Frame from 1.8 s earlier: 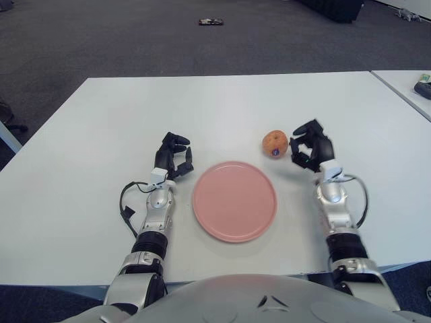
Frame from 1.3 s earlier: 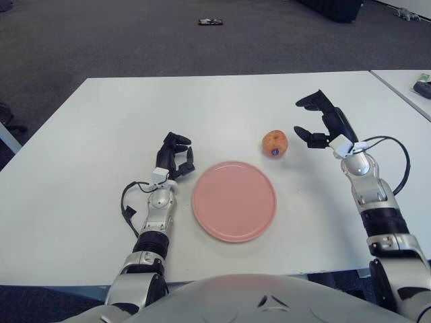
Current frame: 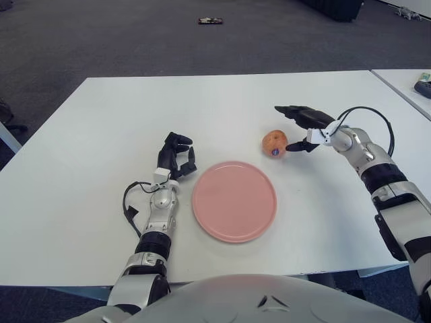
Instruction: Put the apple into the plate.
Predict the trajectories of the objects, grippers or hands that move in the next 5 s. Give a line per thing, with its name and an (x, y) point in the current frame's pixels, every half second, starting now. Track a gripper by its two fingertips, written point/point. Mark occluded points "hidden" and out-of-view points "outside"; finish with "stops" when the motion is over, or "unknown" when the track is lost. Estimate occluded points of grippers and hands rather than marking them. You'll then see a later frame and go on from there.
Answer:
red apple: (275, 144) (273, 144) (271, 143) (268, 143) (266, 143) (264, 142) (261, 141) (259, 141) stops
right gripper: (286, 148)/(275, 108) (282, 155)/(269, 114) (277, 161)/(264, 121) (273, 160)/(259, 120) (271, 159)/(255, 119) (270, 158)/(250, 120) (268, 157)/(245, 122) (265, 156)/(242, 124) (262, 157)/(241, 127) (261, 157)/(244, 133) (260, 155)/(244, 133)

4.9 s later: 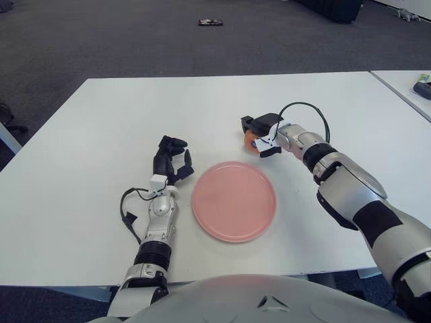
red apple: (257, 140) (257, 140) (255, 136) (252, 131) (249, 125) (248, 146) (247, 167) (246, 184) (242, 184) (235, 185) (222, 187)
right gripper: (260, 155)/(244, 133) (261, 155)/(245, 133) (261, 152)/(242, 130) (259, 147)/(237, 124) (257, 142)/(232, 118) (260, 160)/(230, 143) (263, 179)/(228, 167) (264, 194)/(225, 186) (259, 196)/(218, 182) (253, 195)/(210, 171) (246, 189)/(202, 150)

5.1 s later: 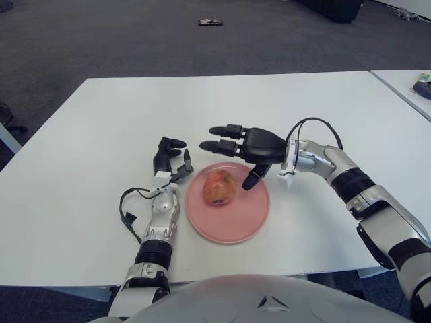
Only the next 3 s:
red apple: (220, 187) (218, 189) (227, 192) (227, 194) (217, 191) stops
right gripper: (244, 188)/(200, 145) (246, 160)/(215, 94) (271, 134)/(280, 77) (295, 122)/(303, 92) (294, 133)/(305, 120) (291, 139)/(299, 132) (289, 142)/(291, 140)

